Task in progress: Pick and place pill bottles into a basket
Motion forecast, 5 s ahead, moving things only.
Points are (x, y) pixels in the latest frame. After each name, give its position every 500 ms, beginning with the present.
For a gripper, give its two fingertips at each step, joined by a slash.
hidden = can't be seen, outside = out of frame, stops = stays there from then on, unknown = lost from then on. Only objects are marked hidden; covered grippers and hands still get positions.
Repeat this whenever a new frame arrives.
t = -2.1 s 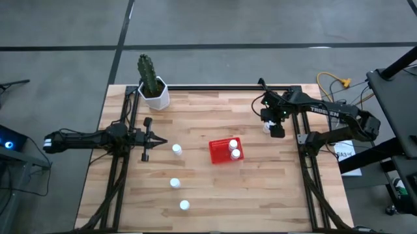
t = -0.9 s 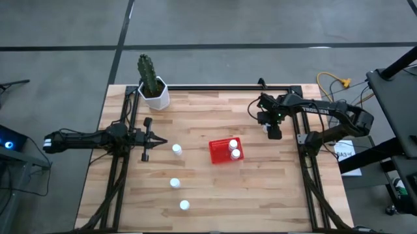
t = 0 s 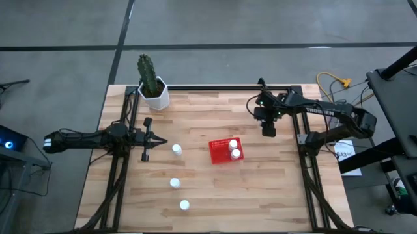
white pill bottle: (265, 124) (255, 127) (241, 137) (228, 148) hidden hidden hidden hidden hidden hidden hidden
robot's right gripper: (260, 125)/(260, 120) (250, 129)/(249, 124) (241, 142)/(239, 135) (229, 152)/(227, 147) (227, 155)/(224, 149) (226, 157)/(224, 152) stops

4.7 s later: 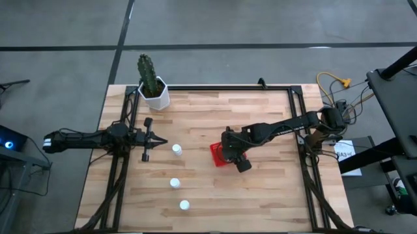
robot's right gripper: (229, 160)/(226, 154) (223, 159)/(220, 153) (213, 157)/(212, 152) (210, 155)/(210, 153) (215, 153)/(215, 152) (233, 146)/(233, 145) (248, 141)/(248, 140) (263, 137)/(263, 135) (269, 137)/(269, 135) stops

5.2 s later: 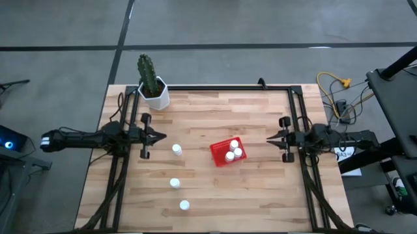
robot's left gripper: (167, 136)/(167, 136) (169, 137)/(169, 137) (176, 136)/(176, 140) (184, 134)/(183, 146) (187, 136)/(186, 149) (189, 140)/(187, 153) (189, 142)/(187, 155) (188, 142)/(186, 155) (184, 143)/(182, 156) stops

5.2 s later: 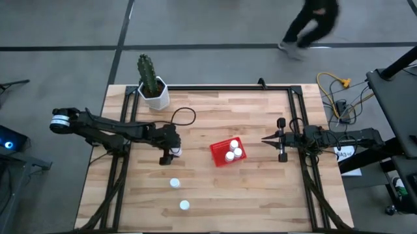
white pill bottle: (177, 151) (177, 151) (178, 150) (179, 150) (178, 150) (178, 150) (183, 148) (193, 145) hidden hidden hidden
robot's left gripper: (182, 143)/(181, 156) (182, 142)/(180, 155) (181, 145)/(180, 157) (185, 143)/(184, 156) (183, 144)/(182, 156) (183, 147)/(182, 153) (188, 145)/(187, 151) (200, 144)/(198, 150) (213, 145)/(211, 151) (218, 153)/(215, 159) (223, 156)/(220, 162)

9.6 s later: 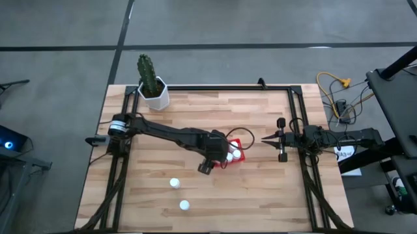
robot's left gripper: (223, 152)/(219, 162) (211, 156)/(206, 167) (198, 181)/(191, 191) (193, 197)/(185, 207) (191, 205)/(183, 214) (192, 204)/(185, 214) (193, 204)/(185, 214) (192, 205)/(185, 214) (190, 207)/(186, 213) (193, 201)/(189, 207) (201, 185)/(196, 191)

